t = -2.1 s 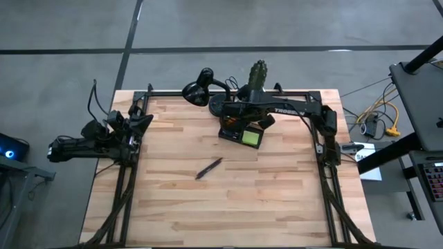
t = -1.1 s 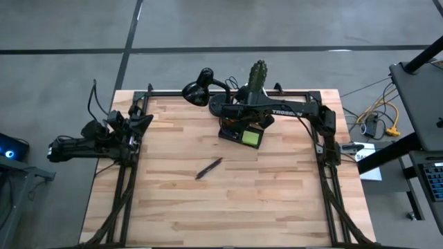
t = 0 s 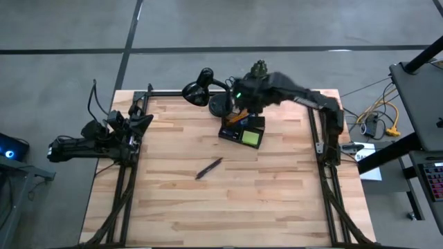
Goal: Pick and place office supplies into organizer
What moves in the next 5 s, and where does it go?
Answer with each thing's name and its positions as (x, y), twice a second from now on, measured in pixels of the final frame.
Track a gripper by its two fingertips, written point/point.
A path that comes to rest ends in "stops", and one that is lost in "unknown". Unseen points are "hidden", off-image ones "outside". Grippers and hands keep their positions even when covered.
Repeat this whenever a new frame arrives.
robot's right gripper: (250, 105)/(250, 102) (250, 97)/(251, 95) (242, 108)/(242, 105) (215, 142)/(214, 138) (209, 164)/(207, 157) (209, 173)/(207, 168) (212, 175)/(209, 170) (213, 172)/(211, 168) (215, 172)/(213, 168) (215, 171)/(213, 168) (217, 170)/(216, 169)

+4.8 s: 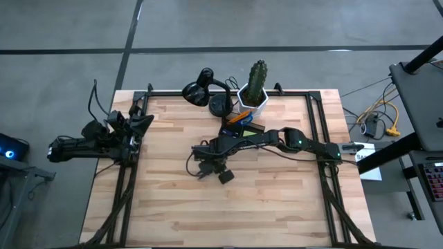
black pen: (210, 170) (210, 167) (200, 144) (218, 127) (235, 109) (234, 108) (232, 111) (229, 110) (224, 105) (226, 107) (227, 109)
robot's right gripper: (215, 170)/(214, 169) (216, 167)/(216, 167) (204, 147)/(204, 146) (212, 123)/(212, 123) (227, 108)/(227, 108) (233, 102)/(233, 101) (232, 107)/(232, 107) (228, 106)/(228, 106) (224, 104)/(225, 104) (229, 107)/(229, 107) (233, 108)/(233, 108)

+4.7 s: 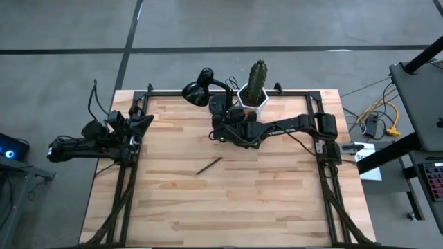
robot's right gripper: (230, 107)/(230, 107) (233, 109)/(233, 109) (232, 110)/(232, 110) (231, 110)/(233, 109) (228, 109)/(232, 109) (209, 117)/(212, 114) (200, 157)/(199, 152) (205, 170)/(202, 163) (208, 169)/(205, 163) (207, 171)/(204, 166) (211, 168)/(209, 164)

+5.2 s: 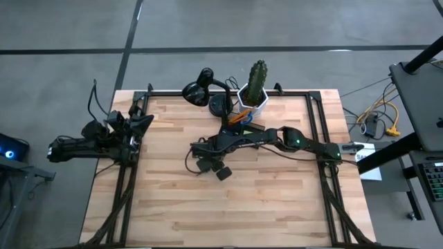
thin black pen: (209, 167) (209, 163) (208, 147) (207, 119) (217, 115) (227, 112) (231, 110) (229, 112) stops
robot's right gripper: (212, 168)/(210, 165) (212, 165)/(212, 165) (211, 158)/(211, 157) (208, 114)/(208, 114) (222, 99)/(222, 99) (230, 102)/(231, 102) (230, 104)/(230, 104) (231, 108)/(231, 108) stops

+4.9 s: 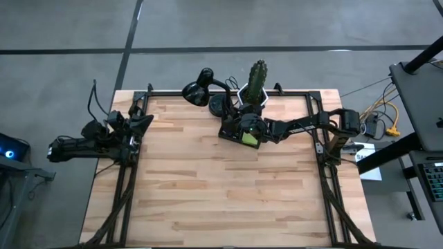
robot's left gripper: (152, 116)/(152, 116) (152, 116)/(152, 116) (152, 116)/(152, 116) (152, 116)/(152, 116) (152, 116)/(152, 116) (152, 116)/(152, 116) (152, 116)/(152, 116) (152, 116)/(152, 116) (161, 122)/(161, 122) (167, 128)/(167, 128) (168, 129)/(168, 129)
robot's right gripper: (231, 108)/(232, 108) (221, 111)/(222, 111) (225, 106)/(225, 106) (230, 115)/(230, 115) (232, 120)/(232, 120) (230, 119)/(230, 119) (219, 110)/(219, 110) (233, 128)/(233, 128) (265, 134)/(265, 134) (275, 140)/(275, 140) (280, 137)/(280, 137)

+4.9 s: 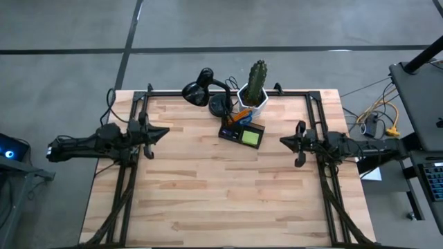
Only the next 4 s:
robot's left gripper: (168, 129)/(168, 129) (173, 137)/(173, 137) (173, 138)/(173, 138) (175, 139)/(175, 139) stops

